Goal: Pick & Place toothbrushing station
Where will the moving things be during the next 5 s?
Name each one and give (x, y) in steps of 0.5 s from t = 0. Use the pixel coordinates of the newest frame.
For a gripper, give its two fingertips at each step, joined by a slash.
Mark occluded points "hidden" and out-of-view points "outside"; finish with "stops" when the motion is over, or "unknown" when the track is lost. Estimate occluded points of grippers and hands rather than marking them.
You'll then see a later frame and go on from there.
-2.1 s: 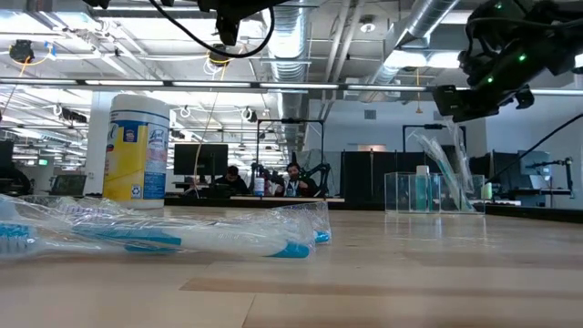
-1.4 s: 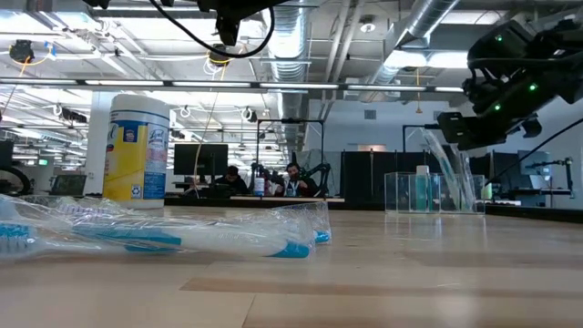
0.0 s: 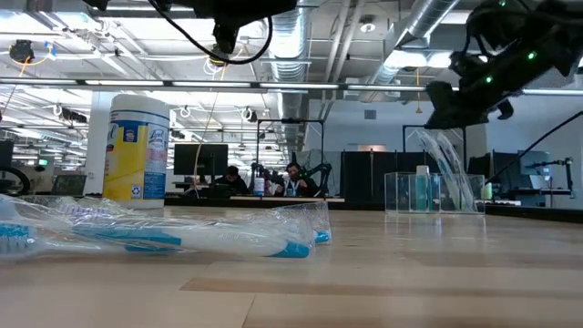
wrapped green toothbrush: (106, 208) (106, 208) (106, 208) (106, 208) (106, 208) (106, 208) (106, 208) (106, 208) (104, 206) (121, 177) (150, 148)
robot's left gripper: (295, 1)/outside (268, 54)/(267, 46) (190, 139)/(188, 135) (116, 145)/(114, 144) (70, 187)/(67, 188) (64, 198)/(54, 201) (76, 197)/(59, 200) (43, 216)/(24, 217) (28, 217)/(19, 217) (33, 198)/(33, 198) (79, 145)/(79, 145)
robot's right gripper: (427, 126)/(440, 127) (409, 98)/(415, 104) (410, 79)/(413, 86) (409, 78)/(413, 85) (409, 78)/(412, 85) (409, 78)/(412, 85) (409, 78)/(412, 85) (409, 78)/(412, 85) (409, 78)/(412, 85) (409, 78)/(412, 85) (397, 67)/(397, 75)

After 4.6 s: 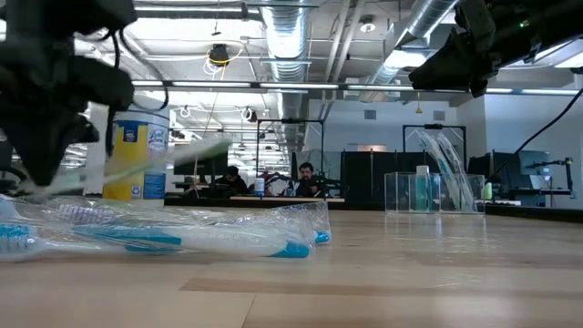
wrapped green toothbrush: (126, 169) (156, 143) (186, 117) (216, 95) (245, 91) (269, 86) (273, 79) (276, 73) (279, 72) (285, 75) (299, 71)
robot's left gripper: (46, 185)/(46, 185) (83, 140)/(83, 140) (94, 103)/(94, 103) (157, 95)/(157, 95) (196, 88)/(196, 88) (208, 71)/(208, 71) (210, 64)/(210, 64) (211, 56)/(211, 56) (218, 40)/(218, 40) (227, 29)/(227, 25) outside
robot's right gripper: (409, 78)/(412, 85) (390, 74)/(390, 80) (353, 55)/(351, 58) (323, 50)/(323, 48) (304, 60)/(303, 54) (282, 85)/(279, 74) (281, 85)/(277, 68) (280, 86)/(278, 70) (281, 82)/(280, 77) (285, 88)/(285, 87) (289, 74)/(289, 74)

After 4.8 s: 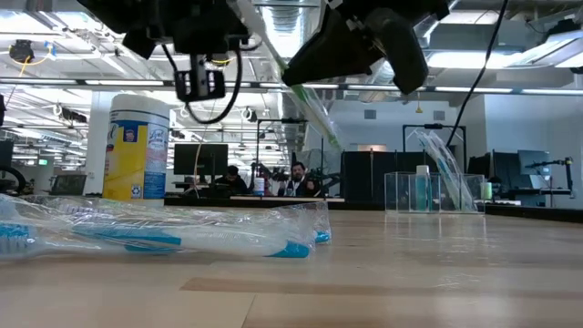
wrapped green toothbrush: (290, 73) (313, 67) (323, 70) (355, 64) (362, 89) (372, 99) (382, 112) (390, 131) (397, 143) (404, 156) (402, 162)
robot's left gripper: (239, 10)/outside outside outside outside (266, 6)/outside (260, 42)/(256, 23) stops
robot's right gripper: (286, 79)/(286, 79) (306, 65)/(306, 64) (316, 69)/(316, 69) (347, 57)/(347, 57) (356, 81)/(356, 81) (364, 99)/(365, 99) (377, 106)/(377, 106) (385, 121)/(385, 121) (394, 133)/(394, 133) (396, 140)/(398, 140) (394, 140)/(397, 141)

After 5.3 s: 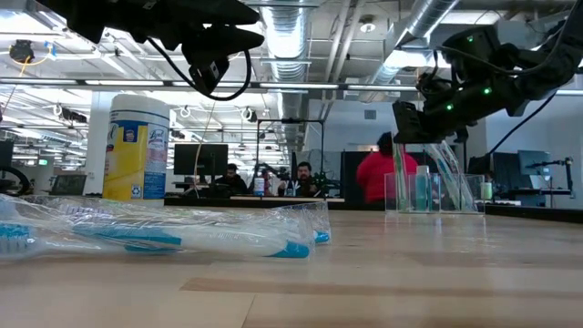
wrapped orange toothbrush: hidden hidden hidden hidden hidden hidden hidden hidden hidden (117, 205) (146, 165)
robot's left gripper: (261, 40)/(257, 21) (261, 40)/(257, 21) (261, 40)/(257, 21) (212, 127)/(207, 115) (144, 165)/(138, 160) (78, 183)/(71, 183) (88, 184)/(81, 186) (77, 200)/(64, 206) (63, 204)/(52, 208) (42, 208)/(42, 208) (68, 162)/(68, 162)
robot's right gripper: (394, 141)/(397, 141) (395, 131)/(402, 132) (398, 108)/(409, 112) (391, 93)/(397, 97) (391, 78)/(395, 83) (387, 70)/(391, 75) stops

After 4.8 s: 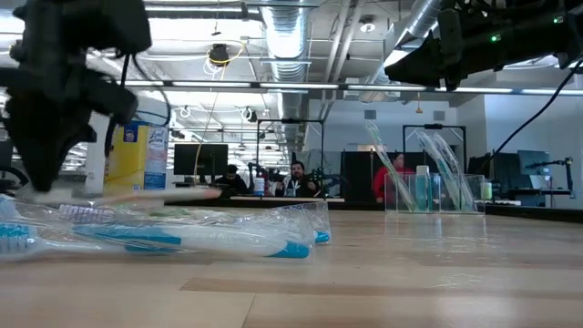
wrapped orange toothbrush: (123, 196) (179, 119) (228, 85) (250, 81) (251, 80) (251, 79) (250, 76) (252, 80) (263, 86) (287, 91) (310, 96)
robot's left gripper: (46, 191)/(46, 191) (102, 119)/(102, 119) (175, 76)/(175, 76) (199, 76)/(199, 76) (199, 73)/(199, 73) (200, 68)/(200, 68) (201, 65)/(201, 65) (206, 51)/(206, 51) (209, 53)/(209, 49) (212, 46)/(212, 30) (217, 35)/(216, 20)
robot's right gripper: (385, 71)/(388, 76) (385, 70)/(387, 74) (386, 59)/(386, 63) (348, 57)/(350, 55) (306, 64)/(308, 53) (264, 76)/(266, 61) (255, 83)/(256, 67) (258, 86)/(258, 84) (261, 91)/(261, 91) (268, 100)/(268, 100) (298, 96)/(298, 96)

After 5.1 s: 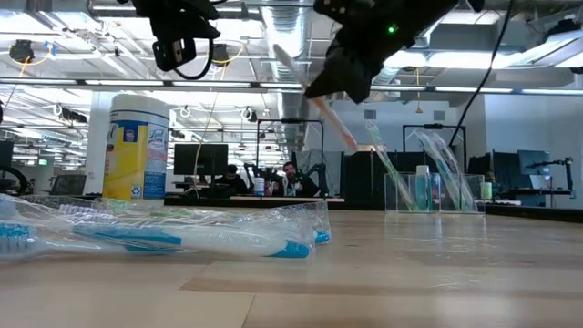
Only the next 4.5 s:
wrapped orange toothbrush: (315, 97) (340, 103) (364, 109) (383, 120) (389, 133) (393, 144) (397, 152) (397, 152) (398, 158) (399, 163)
robot's left gripper: (217, 35)/(217, 20) (226, 34)/(225, 21) (224, 51)/(223, 38) (226, 55)/(224, 41) (228, 53)/(227, 39) (224, 46)/(222, 32) stops
robot's right gripper: (309, 94)/(309, 94) (343, 95)/(343, 95) (361, 104)/(361, 104) (383, 113)/(383, 113) (385, 126)/(385, 126) (383, 131)/(384, 131) (391, 145)/(394, 145) (385, 142)/(392, 142) (388, 145)/(399, 144) (389, 126)/(401, 127)

